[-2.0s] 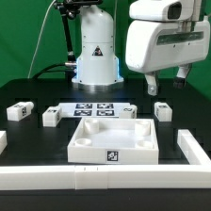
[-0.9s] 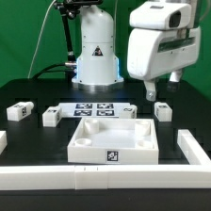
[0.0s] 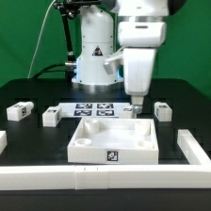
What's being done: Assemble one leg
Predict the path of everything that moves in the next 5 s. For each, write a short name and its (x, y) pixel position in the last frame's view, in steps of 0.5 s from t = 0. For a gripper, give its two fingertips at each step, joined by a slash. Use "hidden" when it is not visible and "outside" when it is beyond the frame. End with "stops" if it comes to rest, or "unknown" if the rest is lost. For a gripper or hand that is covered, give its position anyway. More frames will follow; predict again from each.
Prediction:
white square tabletop: (114, 140) (114, 140) (114, 140) (114, 140) (113, 141) (111, 143) (111, 143) (123, 147) (131, 149) (140, 150) (145, 151)
gripper: (140, 110)/(141, 101) (127, 113)/(129, 104) (127, 125)/(129, 115) (129, 135)/(131, 123) (129, 133)/(130, 126) (129, 130)/(130, 129) (129, 130)/(130, 129) (131, 134)/(131, 133) (144, 136)/(144, 135) (150, 136)/(150, 135) (150, 139)/(148, 132)

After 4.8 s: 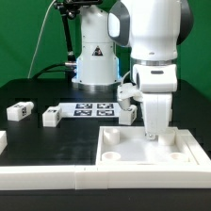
gripper: (150, 137)/(149, 134) (151, 142)/(148, 130) (151, 141)/(148, 127) (154, 113)/(156, 103) (151, 113)/(158, 104) (154, 109)/(175, 104) (154, 107)/(181, 106) (151, 108)/(176, 106) (150, 107)/(175, 106) (149, 106)/(173, 106) (150, 111)/(174, 111)

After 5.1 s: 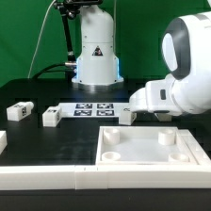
white table leg with tags: (163, 111) (163, 111) (162, 111) (162, 101) (167, 93) (171, 92) (171, 93) (172, 98) (173, 103) (174, 104) (176, 112)
gripper: (149, 112)/(173, 112) (153, 112)/(170, 112) (156, 112)/(167, 112) (155, 101)/(166, 101) (160, 91)/(172, 91) (164, 96)/(176, 96) (163, 89)/(177, 87) (163, 95)/(176, 93) (166, 99)/(180, 97) (166, 99)/(180, 98) (165, 106)/(181, 104)

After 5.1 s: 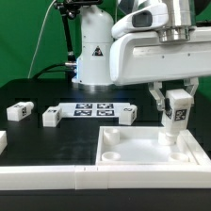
white table leg with tags: (176, 114) (181, 120) (188, 126) (189, 130) (192, 132) (188, 129) (179, 135) (179, 139) stops
gripper: (167, 108)/(183, 106) (172, 115)/(188, 112) (180, 123)/(195, 120) (179, 124)/(194, 121) (183, 126)/(199, 124) (177, 121)/(193, 119) (169, 128)/(184, 126) (170, 132)/(185, 130) (165, 134)/(192, 131) (161, 135)/(195, 130) (161, 122)/(196, 118)

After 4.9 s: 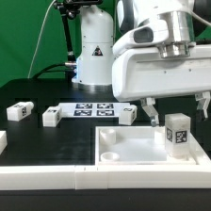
white table leg with tags: (177, 140) (177, 140) (177, 140) (177, 140) (177, 140) (179, 140) (181, 140) stops
gripper: (161, 125)/(196, 121) (163, 124)/(197, 119) (158, 126)/(192, 118) (165, 126)/(188, 121) (169, 125)/(184, 122) (169, 125)/(188, 125) (172, 124)/(187, 127) (174, 122)/(189, 129) (169, 122)/(205, 128) (164, 128)/(205, 124) (165, 131)/(200, 123)

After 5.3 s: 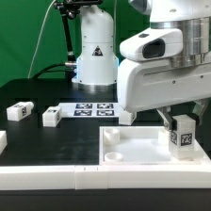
gripper: (172, 129)/(193, 124) (174, 128)/(190, 125) (171, 127)/(189, 128) (174, 125)/(187, 130) (167, 122)/(195, 131) (163, 126)/(204, 128) (161, 133)/(197, 127) (171, 131)/(187, 129) (170, 130)/(188, 130) (176, 128)/(189, 132) (174, 127)/(191, 134)

